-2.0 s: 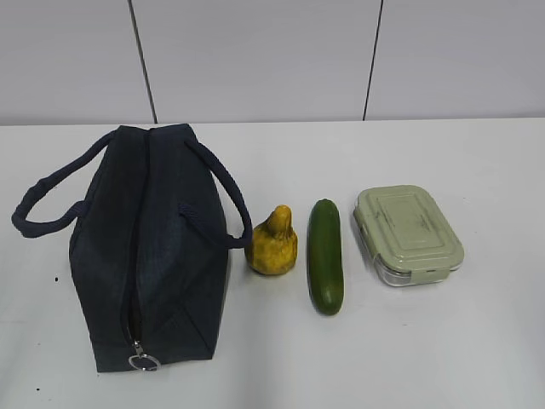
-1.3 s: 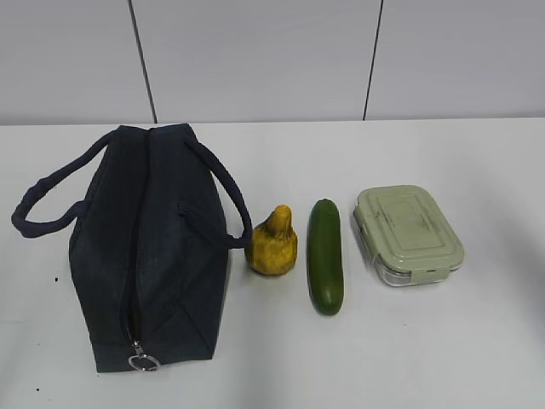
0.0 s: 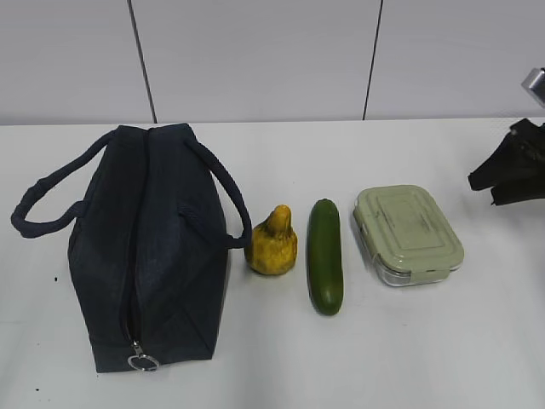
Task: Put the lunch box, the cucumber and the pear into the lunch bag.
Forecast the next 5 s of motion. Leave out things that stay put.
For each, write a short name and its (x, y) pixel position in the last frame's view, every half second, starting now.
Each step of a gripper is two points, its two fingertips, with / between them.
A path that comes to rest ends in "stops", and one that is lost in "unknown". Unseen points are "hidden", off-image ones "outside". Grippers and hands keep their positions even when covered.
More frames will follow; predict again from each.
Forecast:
green-lidded lunch box: (408, 235) (408, 235) (400, 236) (392, 235) (386, 235) (381, 235) (379, 235) (379, 235) (381, 235) (387, 228) (386, 221)
robot's right gripper: (472, 182)/(492, 195) (445, 202)/(465, 211) (423, 227)/(449, 236) (407, 226)/(429, 238) (399, 228)/(418, 241) (398, 227)/(412, 238) (398, 226)/(410, 237) (399, 226)/(412, 236) (400, 224)/(413, 235) (406, 215)/(418, 224) (403, 209)/(416, 218)

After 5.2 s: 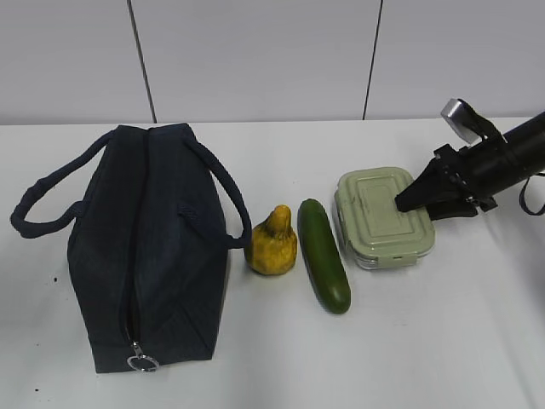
navy lunch bag: (146, 247) (147, 247) (149, 246) (151, 244) (152, 242) stops
green-lidded lunch box: (385, 218) (384, 216) (383, 213) (383, 209) (382, 201) (379, 170) (363, 130) (296, 93) (190, 71) (147, 88) (149, 124)
robot's left gripper: outside (25, 244)/(55, 243) (62, 247)/(90, 245) (106, 258)/(108, 258) (105, 255)/(106, 255) (104, 253)/(104, 253) (102, 241)/(103, 241) (111, 251)/(112, 251) (111, 247)/(111, 247) stops
robot's right gripper: (402, 205)/(414, 215) (401, 203)/(414, 213) (401, 203)/(414, 213) (400, 199)/(412, 209) (397, 191)/(410, 203) (396, 160)/(408, 174) (393, 117)/(404, 133) (326, 77)/(337, 98) (227, 51)/(239, 80) (155, 61)/(171, 91) (174, 100)/(191, 124)

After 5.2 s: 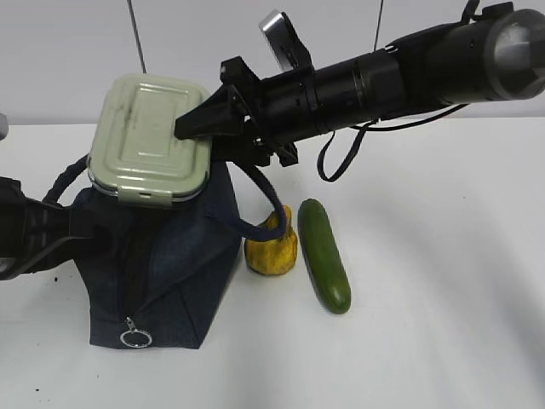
navy lunch bag: (155, 242) (158, 233) (160, 227) (160, 226) stops
green-lidded lunch box: (150, 141) (190, 190) (199, 200) (180, 204) (173, 211) (175, 222) (174, 228) stops
green cucumber: (324, 256) (324, 256) (324, 256) (324, 256) (324, 256) (324, 256) (324, 256) (324, 256) (327, 255) (336, 252) (345, 244)
robot's left gripper: (106, 241)/(106, 240) (106, 236)/(107, 236) (107, 233)/(107, 233) (110, 235)/(110, 234) (112, 236)/(112, 236) (115, 238)/(115, 238) (115, 238)/(115, 238) (116, 236)/(116, 236) stops
robot's right gripper: (185, 128)/(203, 147) (215, 175)/(234, 185) (221, 180)/(242, 188) (197, 189)/(222, 197) (187, 195)/(216, 201) (193, 193)/(225, 193) (274, 163)/(306, 149) (318, 229)/(350, 212) (310, 268)/(342, 252) (314, 274)/(344, 260) (341, 266)/(363, 251)

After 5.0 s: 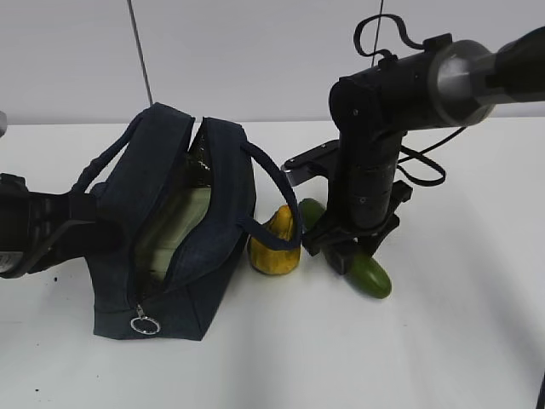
navy lunch bag: (162, 222) (162, 222) (162, 222) (162, 222) (160, 222) (155, 221) (145, 220) stops
green-lidded lunch box: (174, 232) (174, 232) (174, 232) (174, 232) (172, 232) (168, 233) (160, 233) stops
green cucumber: (344, 249) (357, 163) (302, 178) (301, 160) (301, 152) stops
yellow pear: (275, 244) (275, 244) (275, 244) (275, 244) (275, 244) (275, 244) (275, 244) (275, 244) (275, 244) (283, 234) (295, 196)
robot's left gripper: (120, 237)/(120, 237) (120, 237)/(120, 237) (120, 237)/(120, 237) (120, 238)/(120, 237) (120, 237)/(120, 237) (104, 228)/(104, 228) (67, 216)/(68, 216) (60, 217)/(60, 217) (61, 218)/(61, 218) stops
robot's right gripper: (338, 268)/(360, 254) (356, 181)/(378, 166) (317, 135)/(335, 129) (331, 114)/(347, 104) (321, 159)/(344, 144) (344, 203)/(370, 185) (319, 231)/(343, 215) (282, 216)/(306, 202) (270, 227)/(293, 215) (274, 224)/(287, 217) (298, 185)/(310, 176)

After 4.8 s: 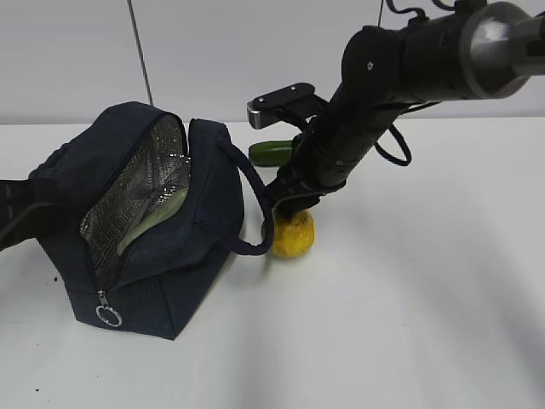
yellow pear: (289, 228) (304, 148) (218, 87) (166, 115) (162, 162) (155, 179) stops
robot's left gripper: (64, 220)/(65, 220) (65, 220)/(65, 220) (65, 220)/(65, 220) (66, 220)/(66, 220) (66, 220)/(66, 220) (66, 220)/(66, 220) (66, 220)/(66, 220) (67, 221)/(67, 221) (69, 222)/(69, 222) (71, 224)/(71, 224) (74, 227)/(74, 227)
robot's right gripper: (284, 210)/(297, 202) (302, 133)/(316, 124) (229, 59)/(246, 55) (177, 92)/(192, 90) (174, 143)/(190, 139) (160, 105)/(183, 97) (251, 108)/(266, 85) (321, 96)/(334, 71) (347, 118)/(362, 98) (316, 135)/(331, 118) (313, 151)/(323, 133)

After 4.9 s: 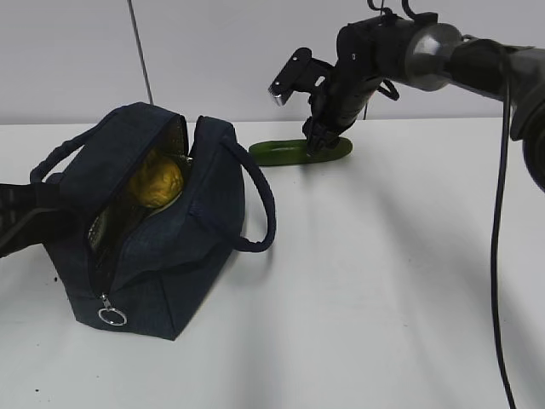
green cucumber: (301, 152) (290, 151) (276, 148) (281, 150) (278, 149) (278, 149) (284, 151) (296, 150) (303, 130) (277, 76) (238, 36)
robot's left gripper: (74, 226)/(74, 226) (76, 229)/(76, 229) (78, 231)/(78, 231) (80, 232)/(80, 232) (81, 234)/(81, 233) stops
robot's right gripper: (314, 148)/(324, 129) (310, 157)/(318, 140) (310, 158)/(317, 146) (276, 114)/(295, 109) (263, 139)/(292, 142) (276, 137)/(306, 138) (271, 142)/(300, 144) (284, 164)/(307, 163) (295, 125)/(317, 122) (262, 83)/(285, 85) (193, 12)/(217, 29)

